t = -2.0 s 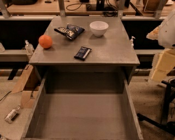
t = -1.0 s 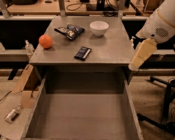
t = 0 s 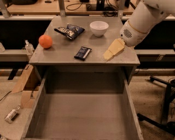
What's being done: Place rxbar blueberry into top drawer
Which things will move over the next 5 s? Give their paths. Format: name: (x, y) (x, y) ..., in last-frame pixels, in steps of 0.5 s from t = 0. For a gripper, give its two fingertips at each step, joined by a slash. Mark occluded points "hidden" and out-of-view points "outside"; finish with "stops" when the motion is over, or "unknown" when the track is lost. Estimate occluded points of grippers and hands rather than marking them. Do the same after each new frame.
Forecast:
robot gripper with yellow fingers: (106, 59)/(122, 34) (97, 53)/(121, 34) (88, 48)/(121, 34) (82, 44)/(119, 36) (81, 44)/(118, 42) (80, 44)/(115, 47) (78, 45)/(111, 49) (75, 46)/(106, 50) (71, 48)/(101, 51) (69, 50)/(99, 54) (72, 53)/(96, 57)

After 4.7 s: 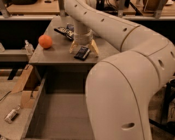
dark blue rxbar blueberry bar: (83, 54) (83, 54) (82, 53) (81, 52) (80, 51) (87, 50) (94, 61) (98, 76) (95, 89) (95, 89) (95, 92)
robot gripper with yellow fingers: (70, 52)/(98, 56) (72, 54)/(96, 57) (73, 53)/(93, 56) (74, 52)/(90, 54) (74, 51)/(86, 53) (79, 51)/(93, 53) (87, 61)/(100, 65) (91, 77)/(104, 79) (89, 92)/(101, 91) (89, 92)/(101, 91) (89, 94)/(101, 93)

